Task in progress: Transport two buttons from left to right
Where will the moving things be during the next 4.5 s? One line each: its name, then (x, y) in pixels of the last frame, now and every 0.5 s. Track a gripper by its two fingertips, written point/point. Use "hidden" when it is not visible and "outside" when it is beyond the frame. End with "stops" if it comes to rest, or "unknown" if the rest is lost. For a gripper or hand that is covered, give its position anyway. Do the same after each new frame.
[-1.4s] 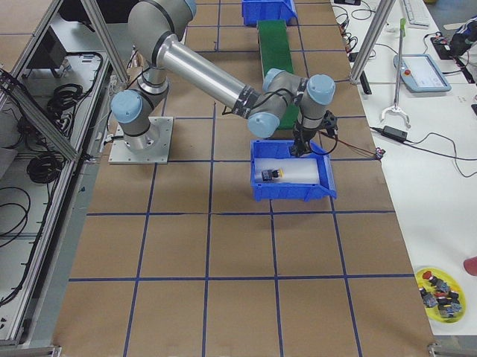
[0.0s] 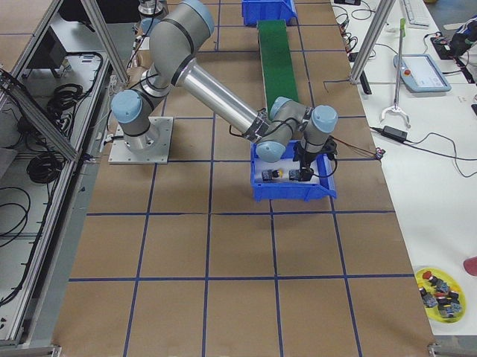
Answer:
robot's right gripper: (296, 163)/(301, 181) (302, 149)/(308, 168) (290, 100)/(290, 118) (275, 54)/(272, 69) (259, 46)/(257, 59) (252, 45)/(250, 58) stops

